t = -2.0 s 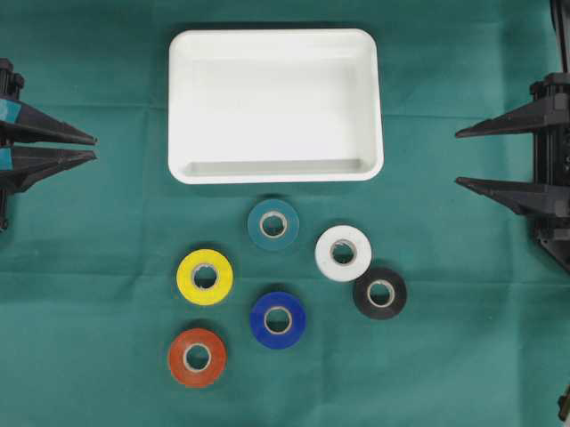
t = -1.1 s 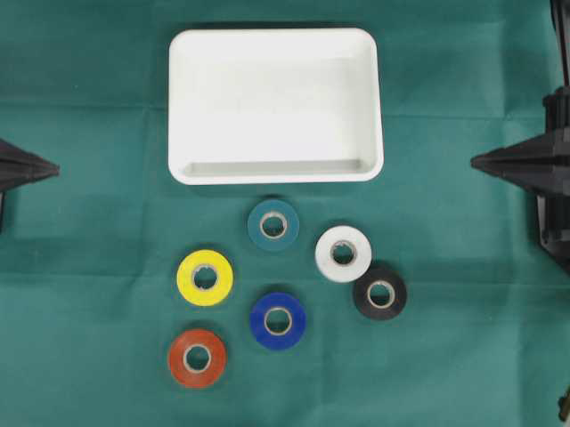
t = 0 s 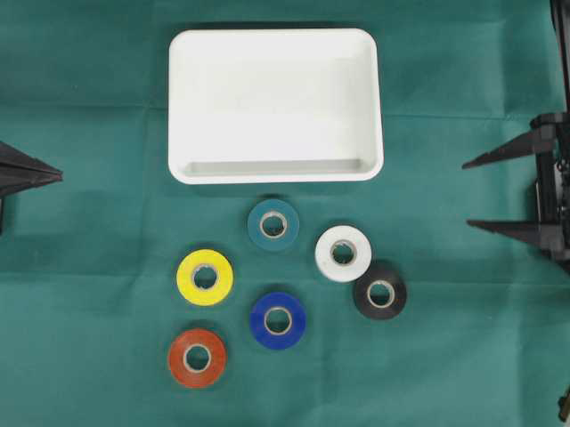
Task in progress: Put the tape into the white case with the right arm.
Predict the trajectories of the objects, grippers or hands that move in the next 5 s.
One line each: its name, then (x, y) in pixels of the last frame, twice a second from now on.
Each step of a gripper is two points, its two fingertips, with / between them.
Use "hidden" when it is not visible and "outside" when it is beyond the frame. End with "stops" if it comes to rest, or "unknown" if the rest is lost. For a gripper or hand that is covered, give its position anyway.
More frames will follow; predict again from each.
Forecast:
robot's right gripper: (475, 223)/(469, 171) (483, 253)/(470, 202) (480, 254)/(468, 205) (485, 269)/(469, 222) (489, 282)/(472, 242) (467, 301)/(448, 262) (435, 324)/(414, 287) (421, 330)/(400, 293) (410, 330)/(390, 295) (399, 318)/(388, 297) (390, 305)/(387, 299)

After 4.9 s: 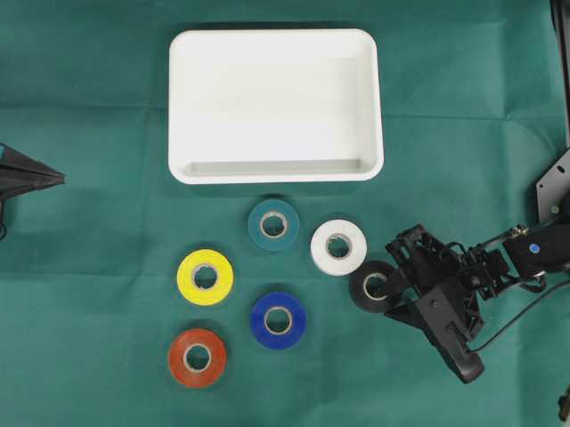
black tape roll: (375, 286) (377, 291) (380, 294) (330, 300) (297, 255) (291, 182) (289, 146) (285, 135) (277, 139) stops
robot's right gripper: (390, 305)/(387, 299) (394, 311)/(390, 305) (397, 316)/(394, 310) (338, 335)/(335, 328) (304, 281)/(302, 274) (294, 202)/(294, 195) (293, 160)/(294, 154) (287, 162)/(290, 145) (297, 177)/(302, 136) (364, 183)/(368, 141) (427, 192)/(430, 148)

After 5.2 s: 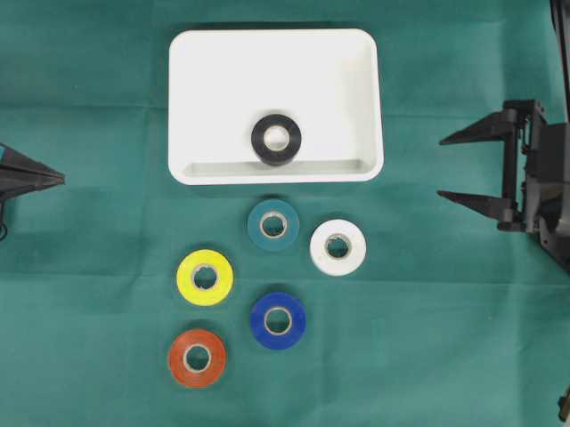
robot's right gripper: (445, 192)/(448, 148) (458, 222)/(455, 178) (471, 260)/(459, 216) (464, 264)/(451, 221) (411, 294)/(395, 251) (345, 325)/(329, 283) (310, 345)/(293, 304) (299, 354)/(283, 314) (301, 353)/(285, 313) (301, 354)/(285, 314) (294, 338)/(291, 327)

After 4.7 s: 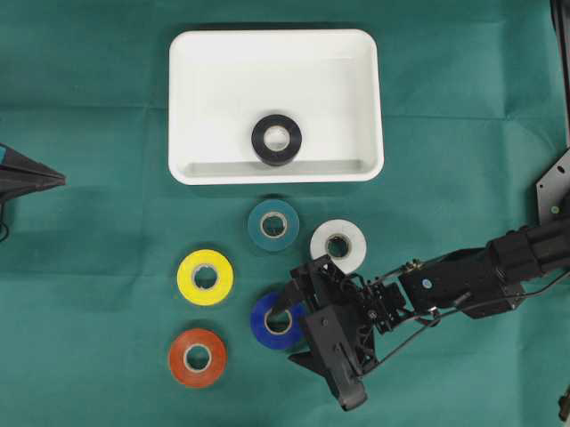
blue tape roll: (278, 320) (278, 320) (276, 317) (275, 314) (271, 296) (265, 259) (260, 175) (267, 134) (274, 93) (276, 85) (276, 85)
robot's right gripper: (298, 354)/(284, 315) (294, 337)/(291, 326) (293, 335)/(291, 328) (292, 333)/(290, 327) (292, 333)/(290, 327) (277, 275)/(276, 268) (270, 178)/(270, 171) (283, 99)/(284, 93) (280, 106)/(284, 83) (280, 119)/(289, 75) (337, 136)/(345, 91)

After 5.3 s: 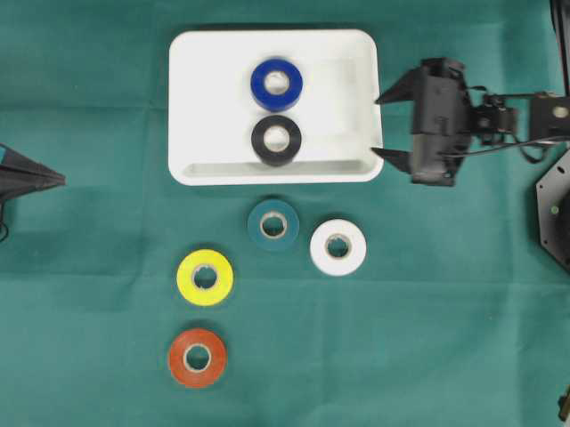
robot's right gripper: (378, 150)/(386, 105) (407, 161)/(416, 117) (409, 204)/(409, 158) (431, 238)/(426, 192) (435, 237)/(430, 199) (419, 238)/(413, 199) (355, 239)/(351, 201) (268, 242)/(265, 203) (219, 256)/(218, 217) (206, 261)/(205, 223) (206, 263)/(209, 226)

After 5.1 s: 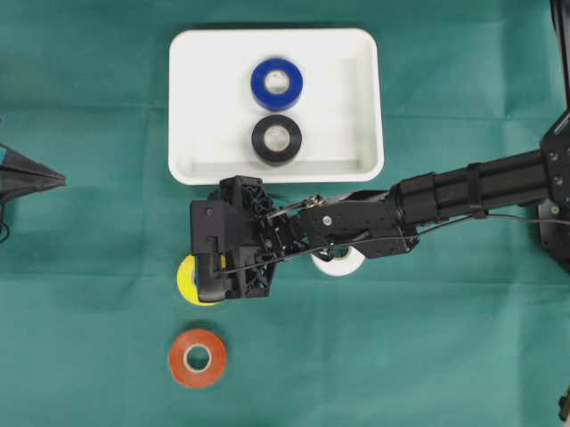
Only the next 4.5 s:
yellow tape roll: (205, 278) (204, 277) (201, 275) (200, 274) (196, 262) (196, 215) (202, 136) (206, 94) (215, 88) (223, 86)
robot's right gripper: (206, 262)/(209, 226) (201, 266)/(206, 230) (203, 256)/(204, 250) (202, 257)/(203, 250) (202, 249)/(203, 243) (203, 194)/(205, 188) (214, 108)/(217, 102) (219, 79)/(222, 73) (224, 79)/(233, 62) (223, 84)/(239, 53)

